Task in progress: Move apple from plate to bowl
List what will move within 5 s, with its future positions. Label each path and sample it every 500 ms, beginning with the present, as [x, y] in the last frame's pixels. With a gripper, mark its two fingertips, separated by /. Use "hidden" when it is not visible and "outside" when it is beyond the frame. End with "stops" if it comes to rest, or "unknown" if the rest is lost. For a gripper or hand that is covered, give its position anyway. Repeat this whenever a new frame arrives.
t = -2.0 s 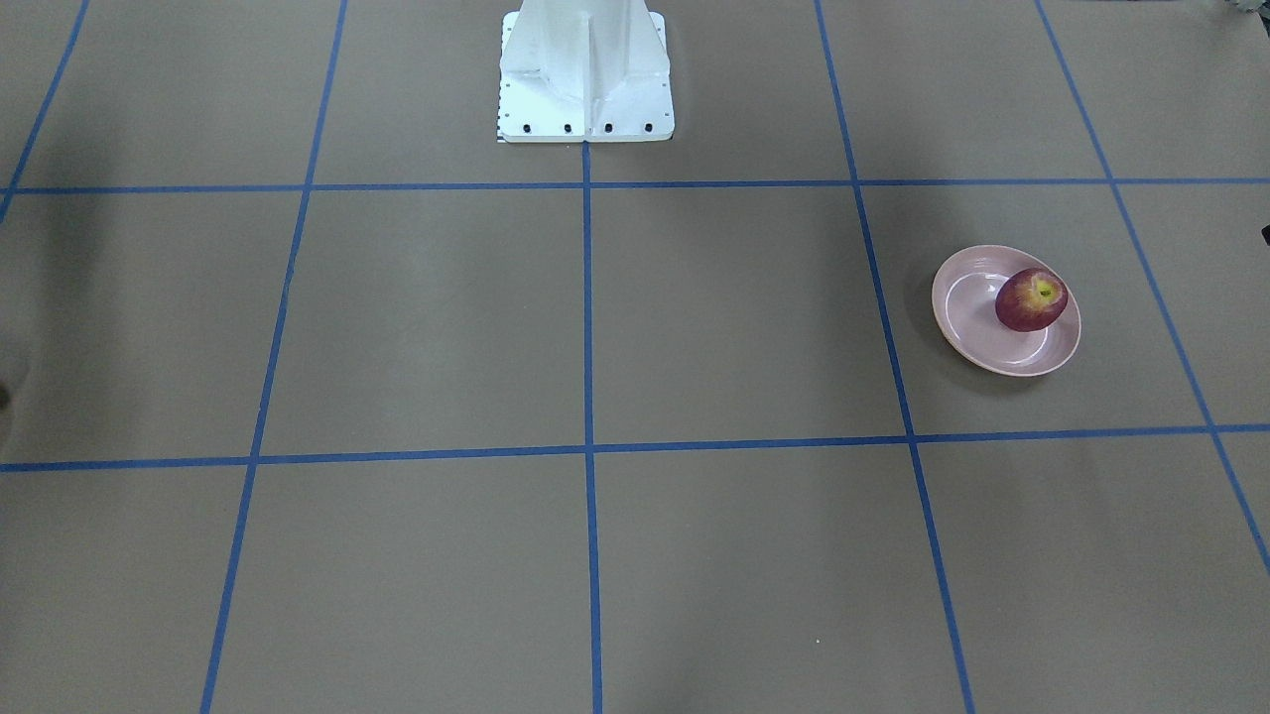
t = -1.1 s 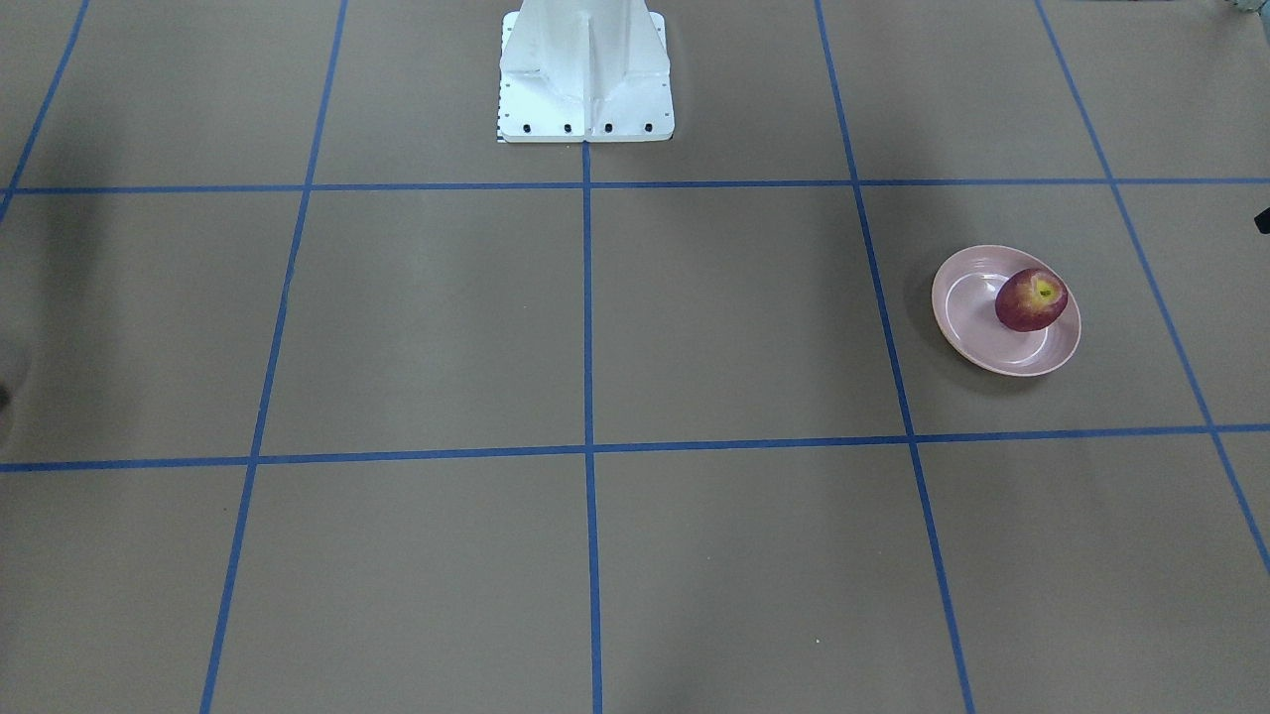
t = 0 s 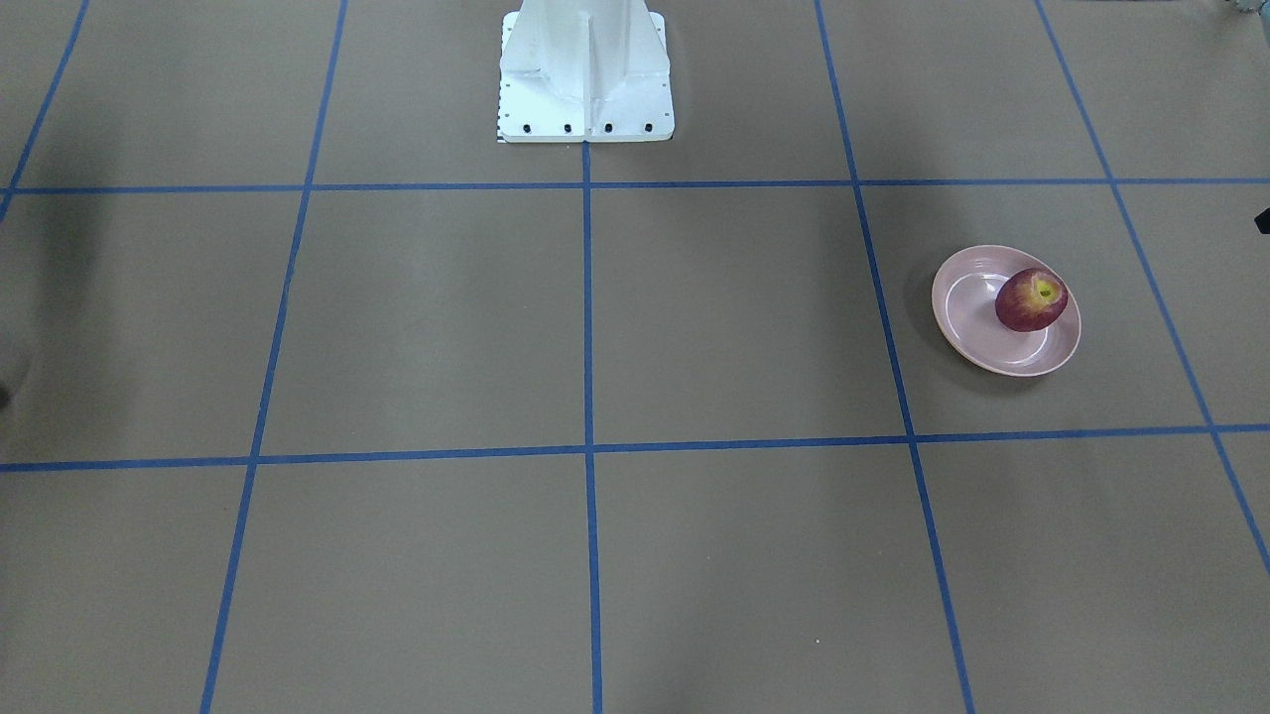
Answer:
small pink bowl: hidden hidden hidden hidden hidden hidden [0, 377] [196, 360] [368, 348] [491, 343] [573, 339]
robot's right gripper: outside outside outside outside outside outside outside [105, 374]/[100, 376] [389, 357]/[385, 358] [489, 353]/[485, 354] [531, 344]/[527, 344]

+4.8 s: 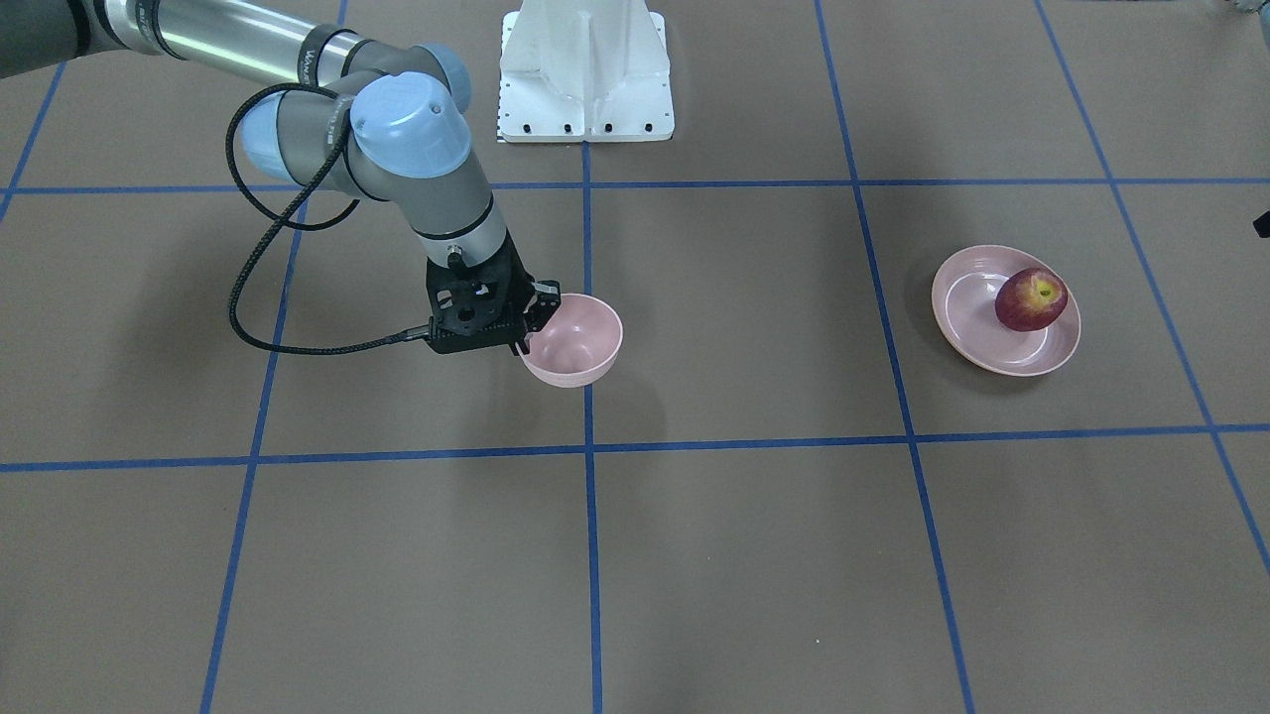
red apple: [1032, 299] [1032, 299] [1032, 299] [1032, 299] [1032, 299] [1032, 299] [1032, 299] [1032, 299] [991, 293] [926, 283] [861, 273]
robot's left gripper: outside/[1261, 231] outside/[1261, 230] outside/[1261, 231] [1259, 262]/[1189, 264] [1145, 284]/[1078, 290] [1094, 286]/[1028, 289] [1076, 288]/[1011, 291] [1073, 298]/[1010, 300] [1064, 299]/[1003, 300] [1036, 282]/[984, 281] [940, 263]/[885, 267]
robot's right gripper: [522, 347]/[518, 348] [550, 345]/[546, 346] [552, 341]/[548, 342] [533, 343]/[527, 343] [538, 324]/[481, 328] [439, 309]/[367, 313] [316, 316]/[241, 320] [234, 317]/[154, 323] [166, 311]/[82, 319] [95, 305]/[7, 315] outside

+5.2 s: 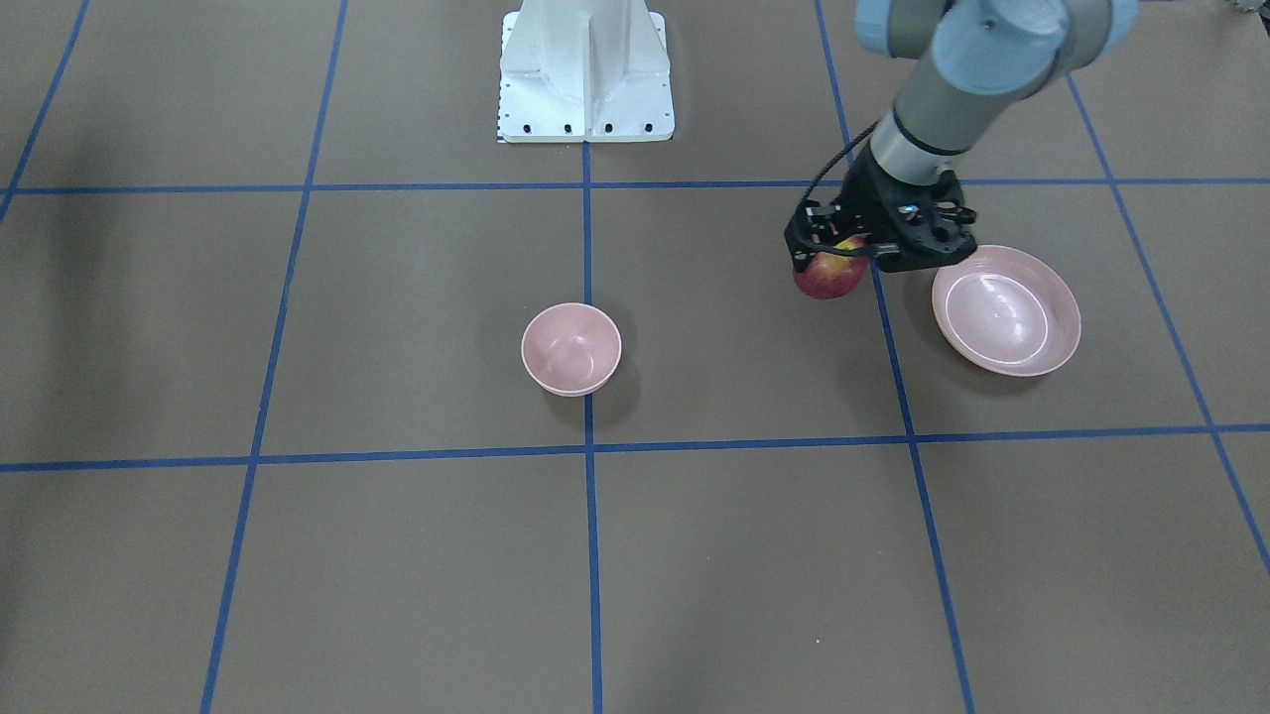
red apple: [829, 268] [703, 305] [577, 341] [575, 348] stops
robot's left gripper: [855, 260]/[797, 266] [686, 287]/[625, 297] [612, 329]/[553, 341] [603, 346]/[546, 357] [604, 334]/[534, 347] [718, 267]/[644, 269] [1034, 250]/[955, 236] outside/[1213, 225] outside/[1234, 225] outside/[1264, 225] outside/[1268, 219]

